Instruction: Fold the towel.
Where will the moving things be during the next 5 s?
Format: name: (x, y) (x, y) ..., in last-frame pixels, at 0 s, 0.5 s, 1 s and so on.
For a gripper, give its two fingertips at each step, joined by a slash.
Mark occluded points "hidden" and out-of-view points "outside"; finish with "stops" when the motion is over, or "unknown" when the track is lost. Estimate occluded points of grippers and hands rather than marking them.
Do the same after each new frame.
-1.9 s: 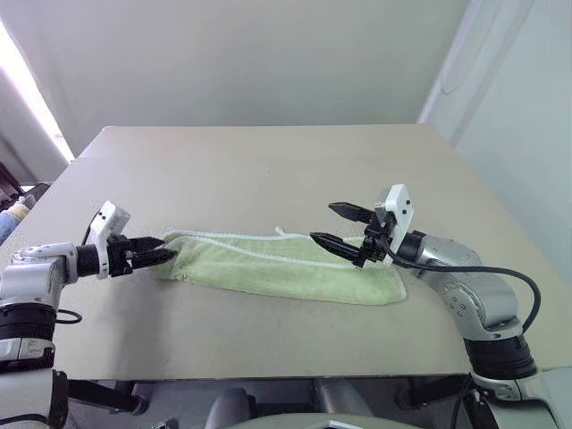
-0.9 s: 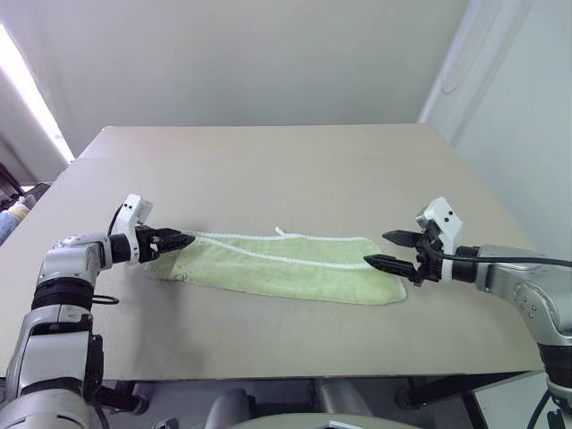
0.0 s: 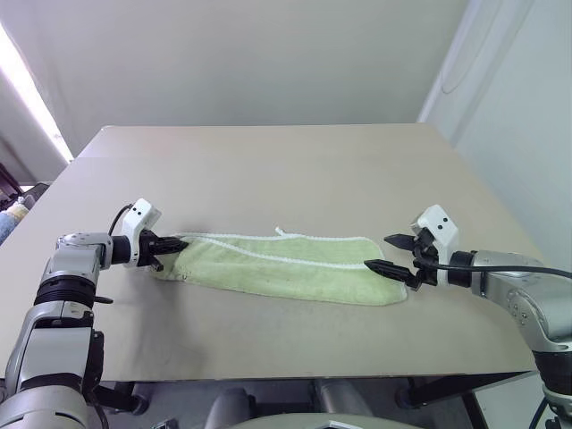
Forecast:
light green towel: (281, 266) (278, 265) (278, 265) (274, 255) (268, 192) (261, 186) (256, 245) (253, 261) (254, 257) stops
left gripper: (181, 240)/(189, 244) (174, 228)/(182, 232) (174, 229)/(181, 232) (175, 212)/(181, 214) (156, 145)/(161, 147) (146, 151)/(152, 153) (145, 237)/(152, 240) (139, 252)/(146, 255) (143, 237)/(150, 239) (148, 236)/(155, 238) (143, 227)/(157, 232)
right gripper: (383, 239)/(363, 262) (384, 249)/(365, 271) (379, 260)/(369, 273) (378, 235)/(370, 240) (384, 175)/(376, 178) (381, 170)/(374, 173) (373, 233)/(365, 239) (370, 254)/(362, 261) (362, 241)/(355, 246) (358, 229)/(352, 233) (366, 218)/(354, 222)

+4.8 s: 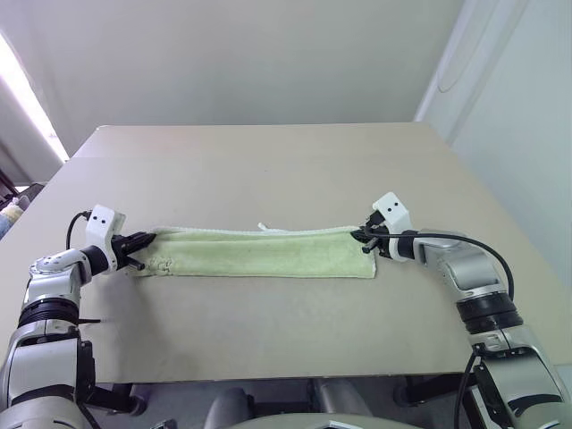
light green towel: (256, 253) (253, 254) (251, 255) (250, 256) (249, 255) (256, 254) (269, 254) (278, 253) (270, 255) stops
left gripper: (150, 233)/(157, 235) (132, 217)/(157, 227) (185, 177)/(206, 194) (225, 205)/(242, 225) (232, 220)/(248, 240) (228, 217)/(245, 237) (221, 212)/(239, 231) (215, 208)/(233, 227) (212, 210)/(230, 227) (209, 217)/(227, 233) (199, 241)/(213, 248)
right gripper: (357, 230)/(350, 233) (381, 201)/(359, 206) (359, 230)/(354, 213) (349, 283)/(341, 262) (355, 274)/(341, 245) (355, 262)/(342, 237) (358, 248)/(349, 235) (351, 244)/(345, 240) (309, 267)/(304, 265) (304, 247)/(294, 250) (312, 220)/(293, 228)

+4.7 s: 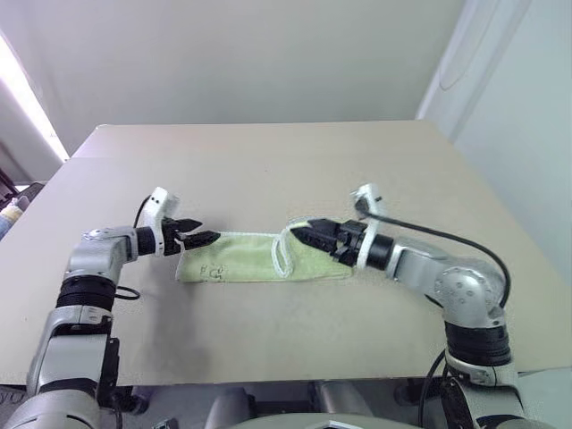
light green towel: (267, 254) (267, 254) (269, 253) (272, 253) (265, 252) (236, 245) (239, 243) (254, 248) (257, 250) stops
left gripper: (203, 223)/(221, 235) (197, 253)/(209, 256) (202, 262)/(212, 260) (211, 260)/(219, 257) (201, 256)/(207, 255) (168, 241)/(173, 241) (198, 224)/(204, 224) (250, 233)/(256, 233) (266, 249)/(273, 249) (249, 233)/(258, 244) (242, 212)/(252, 232)
right gripper: (307, 221)/(290, 229) (315, 220)/(296, 228) (320, 230)/(300, 240) (327, 234)/(307, 245) (335, 237)/(314, 250) (334, 243)/(315, 257) (324, 238)/(307, 257) (321, 241)/(305, 265) (327, 242)/(309, 265) (311, 218)/(292, 237) (288, 210)/(270, 226)

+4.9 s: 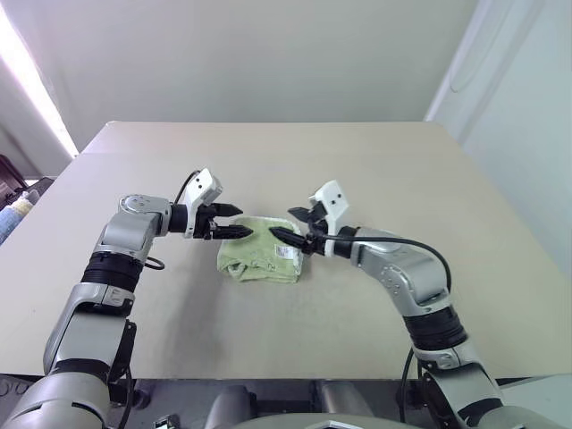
light green towel: (261, 249) (257, 251) (253, 253) (250, 254) (246, 255) (244, 255) (243, 254) (248, 248) (305, 213) (371, 198) (387, 209)
left gripper: (243, 212)/(254, 231) (237, 213)/(247, 234) (231, 215)/(241, 236) (229, 218)/(238, 240) (232, 226)/(241, 249) (237, 231)/(244, 255) (240, 234)/(247, 258) (231, 225)/(240, 246) (220, 214)/(232, 230) (225, 218)/(237, 233) (226, 222)/(238, 237)
right gripper: (287, 210)/(268, 229) (293, 208)/(279, 214) (299, 205)/(289, 199) (294, 226)/(285, 209) (272, 281)/(257, 256) (268, 281)/(252, 253) (265, 264)/(254, 241) (270, 251)/(263, 241) (325, 215)/(321, 210) (385, 210)/(381, 204) (408, 227)/(406, 215)

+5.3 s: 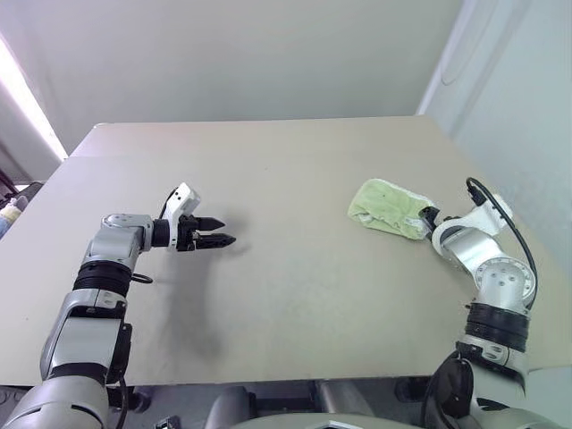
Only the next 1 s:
right gripper: (423, 228)/(420, 211) (410, 216)/(397, 212) (398, 204)/(374, 213)

